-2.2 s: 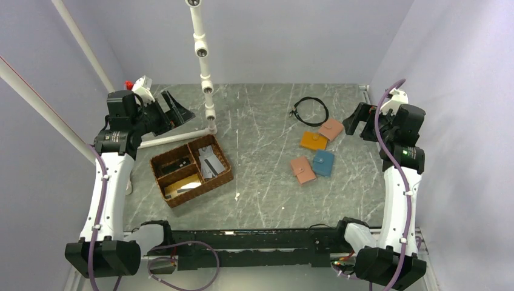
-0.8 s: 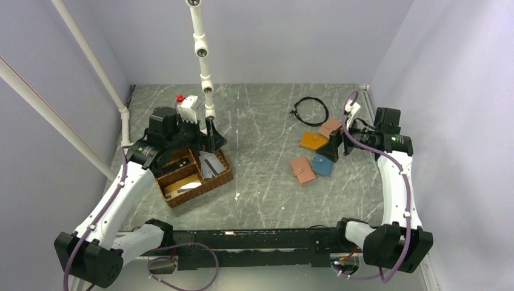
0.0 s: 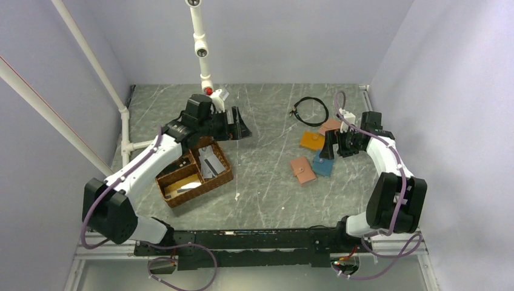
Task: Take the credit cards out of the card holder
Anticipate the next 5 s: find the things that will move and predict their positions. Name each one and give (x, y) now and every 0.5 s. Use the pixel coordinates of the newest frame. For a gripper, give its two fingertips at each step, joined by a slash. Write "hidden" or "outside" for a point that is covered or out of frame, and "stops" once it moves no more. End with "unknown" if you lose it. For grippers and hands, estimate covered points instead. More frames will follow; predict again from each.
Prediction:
pink card holder: (303, 170) (303, 170) (303, 170) (303, 170) (303, 170) (302, 170) (301, 171) (300, 172) (298, 165) (297, 141) (293, 138)
robot's left gripper: (234, 135)/(251, 133) (242, 132)/(259, 131) (249, 137)/(264, 136) (254, 141)/(268, 139) (254, 146)/(268, 143) (254, 147)/(267, 144) (255, 147)/(268, 144) (256, 146)/(269, 143) (260, 145)/(271, 141) (269, 140)/(279, 132) (275, 138)/(284, 130)
robot's right gripper: (320, 156)/(337, 152) (317, 151)/(332, 148) (299, 163)/(309, 152) (297, 168)/(305, 160) (299, 163)/(309, 158) (296, 162)/(308, 160) (295, 161)/(307, 160) (296, 162)/(299, 161) (296, 157)/(297, 157) (296, 127)/(296, 127) (294, 124)/(294, 125)

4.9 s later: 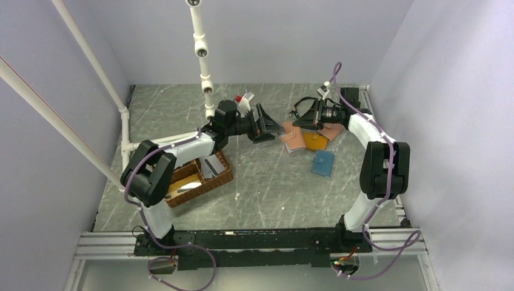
pink card holder: (293, 138) (291, 138) (288, 142) (284, 145) (284, 139) (285, 135) (285, 133) stops
robot's left gripper: (275, 137)/(284, 129) (277, 140)/(285, 132) (283, 133)/(284, 132) (280, 136)/(281, 135) (281, 130)/(282, 130) (281, 127)/(283, 127) (282, 125)/(284, 125) (274, 120)/(283, 119) (263, 119)/(276, 113) (271, 128)/(285, 122) (277, 133)/(289, 128)
robot's right gripper: (294, 124)/(294, 124) (292, 124)/(292, 124) (288, 127)/(288, 128) (290, 140)/(293, 137) (289, 154)/(290, 148) (285, 154)/(284, 150) (285, 151)/(284, 149) (285, 147)/(285, 146) stops

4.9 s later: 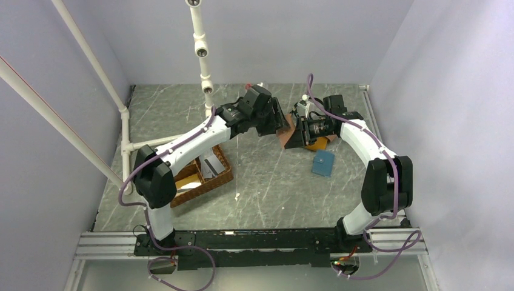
robot's left gripper: (276, 131)/(289, 126) (278, 134)/(289, 130) (277, 134)/(288, 130) (277, 134)/(288, 130) (276, 135)/(288, 131) (279, 133)/(285, 131) (283, 133)/(283, 133) (282, 133)/(282, 133) (281, 133)/(281, 133) (274, 135)/(274, 135) (259, 137)/(267, 133)

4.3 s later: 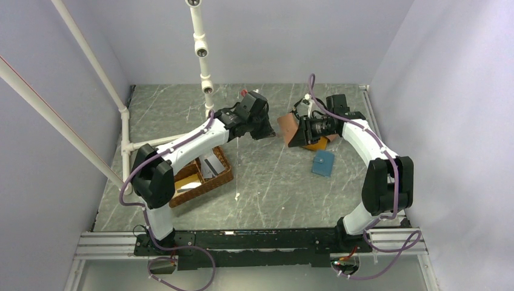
robot's left gripper: (275, 134)/(275, 134) (269, 138)/(271, 137) (259, 135)/(268, 131) (262, 129)/(271, 127) (267, 134)/(275, 131) (270, 134)/(276, 132) (273, 134)/(276, 133) (274, 133)/(277, 132) (273, 136)/(277, 134) stops

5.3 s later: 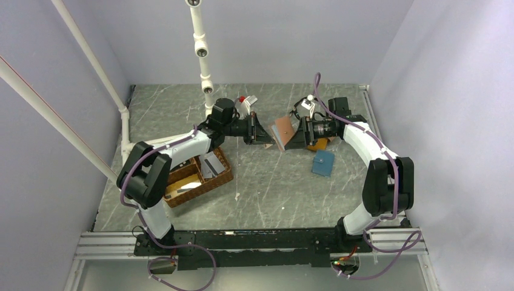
pink card holder: (281, 133) (278, 140) (276, 147) (277, 149) (278, 152) (272, 161) (272, 162) (271, 164) stops
robot's left gripper: (275, 142)/(275, 142) (275, 145)/(275, 145) (275, 143)/(275, 143) (283, 133)/(283, 133) (267, 163)/(267, 163) (257, 170)/(257, 170) (247, 179)/(253, 176) (242, 165)/(249, 162) (242, 156)/(248, 152) (243, 156)/(248, 152) (248, 152)/(252, 149)
robot's right gripper: (285, 147)/(290, 145) (285, 148)/(293, 145) (285, 148)/(293, 146) (299, 142)/(307, 141) (300, 142)/(308, 141) (291, 149)/(299, 145) (278, 164)/(285, 160) (273, 169)/(279, 164) (263, 179)/(266, 174) stops

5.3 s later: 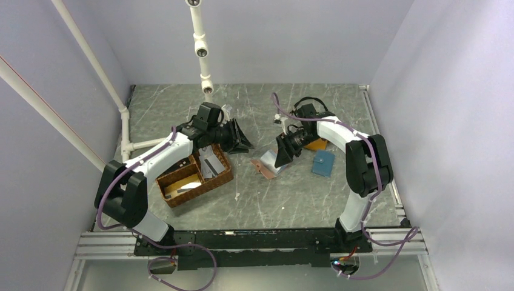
robot's left gripper: (249, 150)/(253, 147) (249, 151)/(253, 148) (248, 153)/(253, 150) (251, 155)/(255, 152) (251, 156)/(256, 152) (254, 155)/(258, 152) (253, 157)/(258, 154) (253, 161)/(257, 157) (254, 159)/(259, 155) (256, 158)/(260, 154) (266, 160)/(272, 157)
robot's right gripper: (275, 167)/(279, 162) (275, 170)/(282, 165) (271, 173)/(273, 171) (266, 179)/(267, 177) (271, 173)/(272, 170) (275, 172)/(280, 166) (270, 180)/(272, 177) (269, 182)/(270, 180) (259, 180)/(260, 179) (272, 167)/(274, 164) (282, 165)/(290, 162)

